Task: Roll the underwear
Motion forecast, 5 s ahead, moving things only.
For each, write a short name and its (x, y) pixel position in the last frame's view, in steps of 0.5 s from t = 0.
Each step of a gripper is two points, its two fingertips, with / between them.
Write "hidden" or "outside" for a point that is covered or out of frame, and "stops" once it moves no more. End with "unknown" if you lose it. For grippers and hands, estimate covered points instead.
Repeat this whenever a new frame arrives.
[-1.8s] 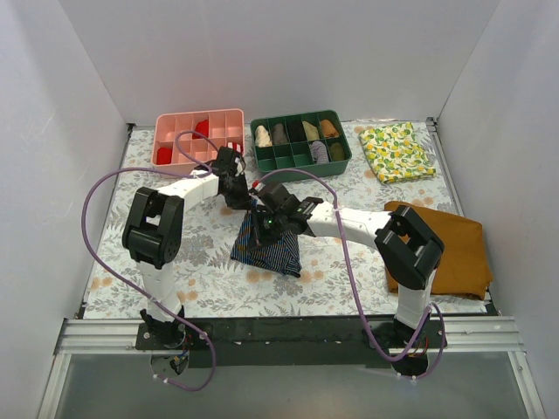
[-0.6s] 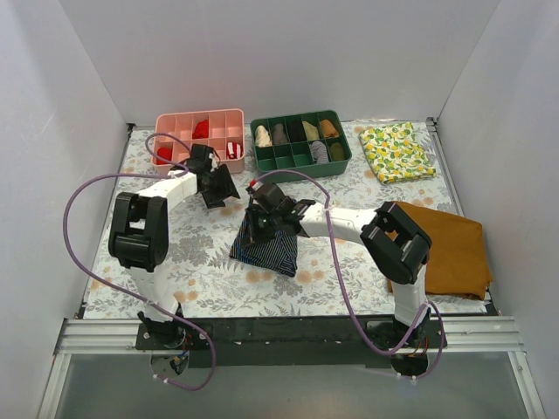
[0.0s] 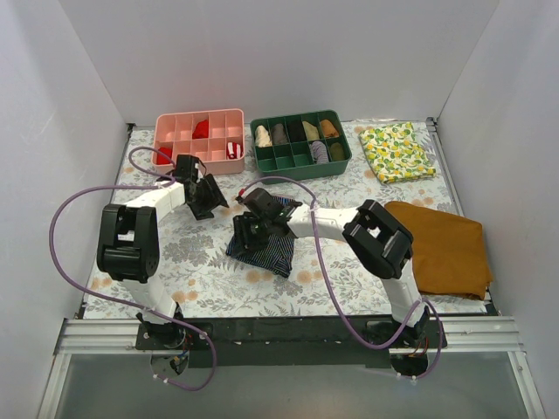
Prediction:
navy striped underwear: (264, 236) (264, 234) (264, 234) (265, 235) (266, 236) (266, 236) (271, 240) (278, 249) (282, 253) stops
robot's left gripper: (214, 215)/(228, 206) (217, 221)/(228, 214) (231, 240)/(245, 233) (228, 245)/(242, 239) (234, 252)/(237, 251) (234, 255)/(236, 254) (243, 265)/(245, 265) (258, 282)/(261, 281) (240, 266)/(257, 259) (248, 225)/(257, 221) (246, 227)/(256, 223)
robot's right gripper: (233, 254)/(242, 253) (249, 220)/(268, 216) (305, 242)/(324, 244) (299, 251)/(316, 254) (296, 254)/(312, 257) (293, 257)/(308, 259) (299, 265)/(300, 265) (317, 269)/(319, 269) (321, 261)/(335, 261) stops

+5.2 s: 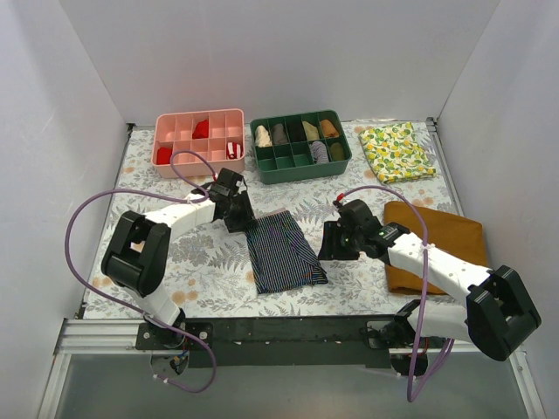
robot's right gripper: (319, 256)/(332, 256) (318, 256)/(332, 256) (318, 256)/(331, 256) (317, 257)/(330, 257) (294, 262)/(294, 262) (265, 271)/(265, 271) (258, 290)/(258, 290) (259, 281)/(259, 281) (259, 278)/(259, 278) (249, 289)/(249, 289) (247, 276)/(261, 266)

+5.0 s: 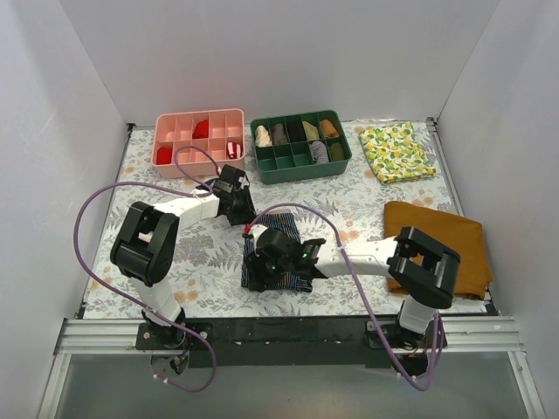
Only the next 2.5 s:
robot's left gripper: (246, 221)/(255, 218) (242, 207)/(257, 202) (253, 230)/(258, 227) (255, 243)/(258, 241) stops
robot's right gripper: (249, 287)/(259, 280) (286, 240)/(292, 239) (297, 231)/(297, 231) (283, 219)/(283, 219) (287, 215)/(287, 215) (279, 205)/(279, 205)

